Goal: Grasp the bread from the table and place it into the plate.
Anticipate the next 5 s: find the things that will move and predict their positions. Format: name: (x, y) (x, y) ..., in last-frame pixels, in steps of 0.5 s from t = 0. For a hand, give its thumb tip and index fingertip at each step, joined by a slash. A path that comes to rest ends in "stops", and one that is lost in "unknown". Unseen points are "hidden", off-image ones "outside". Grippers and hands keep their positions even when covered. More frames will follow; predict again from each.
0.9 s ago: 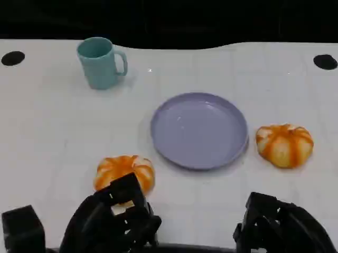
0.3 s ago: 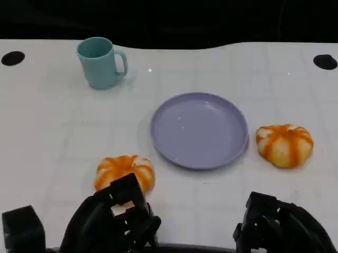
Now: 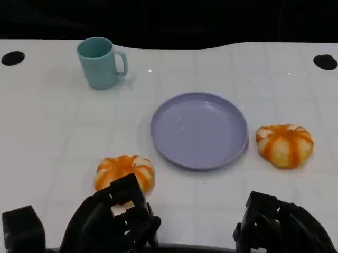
orange-striped bread roll: (125, 181) (125, 181) (125, 181) (125, 181) (125, 181) (126, 178) (127, 174) (127, 173) (129, 158) (145, 141) (167, 129)
left robot hand: (158, 220)/(149, 214) (160, 220)/(149, 197) (154, 212)/(155, 152) (136, 207)/(146, 144) (130, 204)/(141, 149) (132, 200)/(140, 157) (134, 195)/(141, 159) (135, 194)/(139, 162) (138, 182)/(139, 150) (151, 166)/(153, 133) (170, 153)/(175, 121)
right robot hand: (238, 230)/(247, 228) (237, 229)/(246, 227) (231, 229)/(241, 227) (229, 227)/(239, 225) (228, 226)/(238, 224) (228, 227)/(238, 225) (228, 227)/(238, 225) (229, 227)/(239, 225) (230, 228)/(240, 226) (230, 230)/(240, 228) (230, 232)/(239, 229)

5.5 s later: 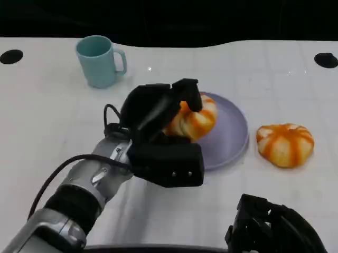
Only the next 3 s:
orange-striped bread roll: (190, 118) (193, 137) (194, 141) stops
left robot hand: (189, 141)/(197, 109) (193, 145)/(210, 92) (194, 152)/(202, 87) (184, 162)/(180, 128) (171, 192)/(161, 183) (166, 213)/(155, 211) (164, 217)/(153, 215)
right robot hand: (229, 233)/(239, 231) (229, 233)/(239, 231) (230, 233)/(240, 230) (230, 233)/(240, 230) (230, 232)/(240, 229) (233, 231)/(243, 228) (236, 231)/(245, 229)

